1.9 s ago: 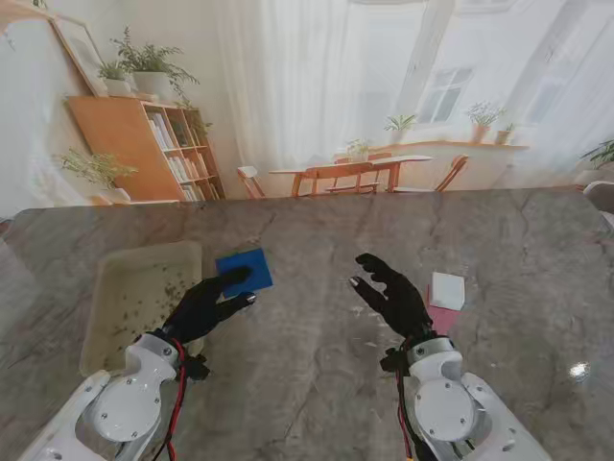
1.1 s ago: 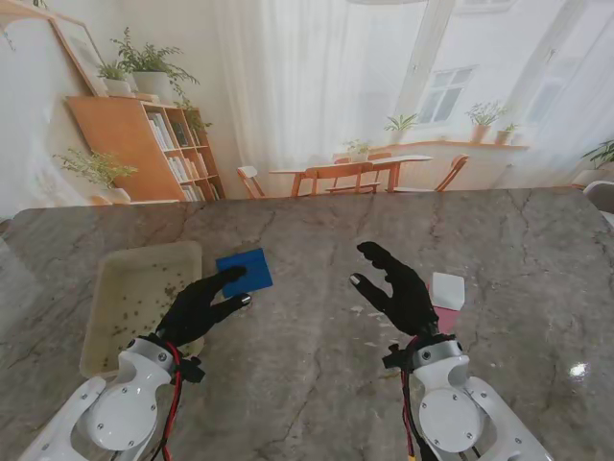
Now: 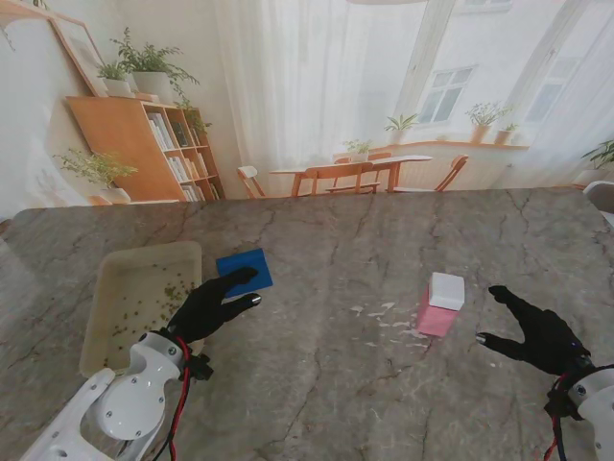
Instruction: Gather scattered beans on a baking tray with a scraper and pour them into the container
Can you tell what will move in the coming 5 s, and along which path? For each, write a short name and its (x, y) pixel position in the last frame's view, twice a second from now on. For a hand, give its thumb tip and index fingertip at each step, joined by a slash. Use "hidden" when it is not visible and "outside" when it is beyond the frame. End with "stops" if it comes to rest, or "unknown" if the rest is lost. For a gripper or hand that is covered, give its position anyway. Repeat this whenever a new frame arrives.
pink square jar: (437, 312) (437, 312) (437, 312) (436, 311) (434, 310) (435, 307) (430, 305) (411, 290) (353, 288) (320, 288) (313, 293)
white square lid: (447, 291) (447, 291) (447, 291) (445, 290) (438, 289) (440, 286) (435, 279) (419, 265) (352, 269) (312, 273) (299, 280)
left robot hand: (259, 299)/(256, 271) (259, 299)/(257, 273) (259, 300)/(256, 274) (258, 300)/(256, 274) (257, 301)/(253, 275) (256, 301)/(252, 275) (257, 301)/(253, 275) (252, 300)/(248, 270) (248, 299)/(239, 255) (272, 301)/(261, 244) (296, 304)/(290, 245)
right robot hand: (478, 337)/(490, 289) (461, 347)/(475, 301) (448, 339)/(463, 297) (440, 332)/(457, 297) (433, 325)/(449, 293) (430, 320)/(449, 288) (423, 318)/(442, 284) (400, 304)/(429, 267) (345, 309)/(365, 260) (315, 312)/(329, 259) (310, 318)/(319, 264)

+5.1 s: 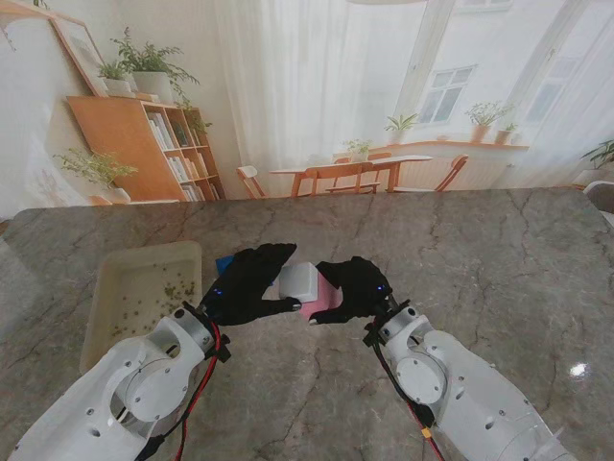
left robot hand: (299, 305)/(295, 247) (309, 305)/(304, 261) (314, 300)/(292, 258) (306, 294)/(292, 242) (279, 306)/(292, 240) (288, 308)/(311, 252) (303, 306)/(310, 255) (313, 299)/(308, 249) (303, 276)/(294, 223) (282, 296)/(289, 232) (285, 310)/(305, 249)

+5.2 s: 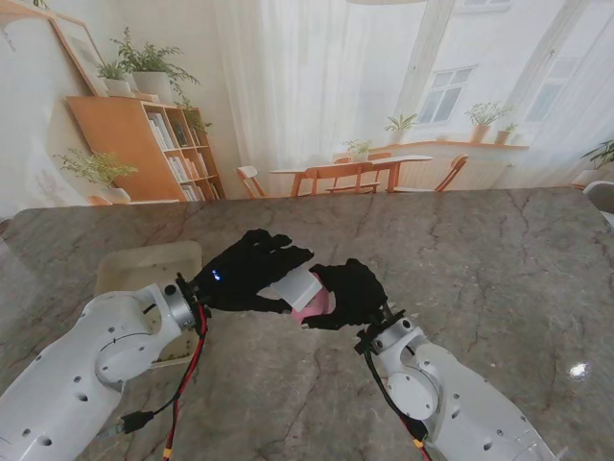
white square lid: (296, 287) (296, 285) (302, 282) (298, 283) (292, 284) (291, 285) (290, 288) (290, 292) (296, 290) (288, 281) (256, 255)
left robot hand: (291, 310)/(313, 254) (304, 312)/(305, 259) (324, 303)/(301, 256) (314, 290)/(295, 238) (294, 285)/(287, 225) (269, 313)/(295, 250) (282, 312)/(314, 260) (292, 317)/(310, 267) (310, 319)/(308, 264) (305, 309)/(296, 255) (275, 280)/(259, 228)

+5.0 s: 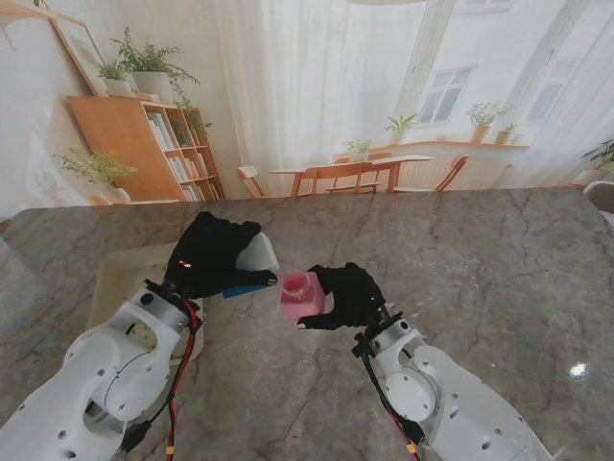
pink square jar: (302, 298) (296, 308) (289, 318) (292, 322) (298, 326) (299, 327) (299, 327) (300, 328) (301, 328) (306, 328) (310, 328)
white square lid: (256, 255) (230, 265) (202, 275) (199, 278) (202, 280) (205, 280) (207, 281) (208, 282) stops
left robot hand: (275, 280)/(259, 228) (250, 289)/(230, 238) (223, 299)/(201, 249) (220, 302)/(197, 253) (224, 303)/(201, 256) (227, 303)/(204, 256) (228, 303)/(205, 256) (229, 304)/(206, 257) stops
right robot hand: (298, 325)/(307, 271) (293, 333)/(301, 279) (287, 342)/(295, 287) (291, 346)/(296, 291) (297, 350)/(300, 294) (301, 349)/(300, 299) (302, 349)/(298, 301) (304, 350)/(300, 303) (306, 351)/(304, 304) (310, 352)/(313, 302) (317, 353)/(321, 301)

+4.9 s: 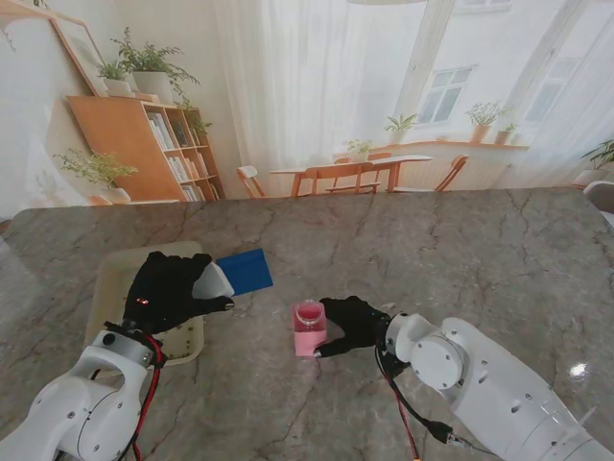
white square lid: (212, 283) (212, 284) (205, 286) (191, 293) (216, 311) (239, 336) (252, 351) (254, 357) (256, 363) stops
left robot hand: (233, 304)/(210, 258) (232, 305)/(210, 259) (225, 308)/(204, 261) (211, 316)/(192, 267) (233, 336)/(222, 287) (252, 362)/(251, 313) (261, 375)/(267, 327) (259, 380)/(271, 332) (257, 386)/(276, 336) (255, 395)/(278, 338) (250, 375)/(269, 314)
right robot hand: (315, 353)/(320, 301) (332, 346)/(333, 298) (365, 322)/(378, 272) (371, 301)/(393, 253) (369, 301)/(391, 253) (367, 302)/(388, 255) (366, 302)/(387, 255) (368, 301)/(389, 255) stops

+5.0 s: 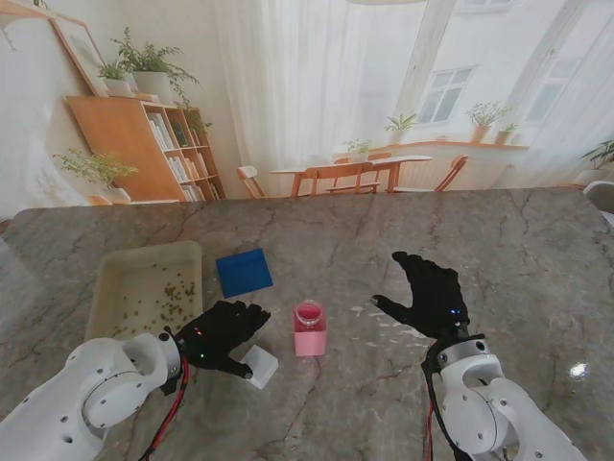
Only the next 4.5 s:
left robot hand: (250, 375)/(269, 314) (239, 331)/(245, 267) (244, 290)/(244, 240) (255, 278)/(251, 237) (255, 280)/(251, 243) (252, 280)/(248, 245) (254, 277)/(253, 243) (257, 279)/(258, 245) (257, 277)/(259, 244) (253, 268)/(258, 238)

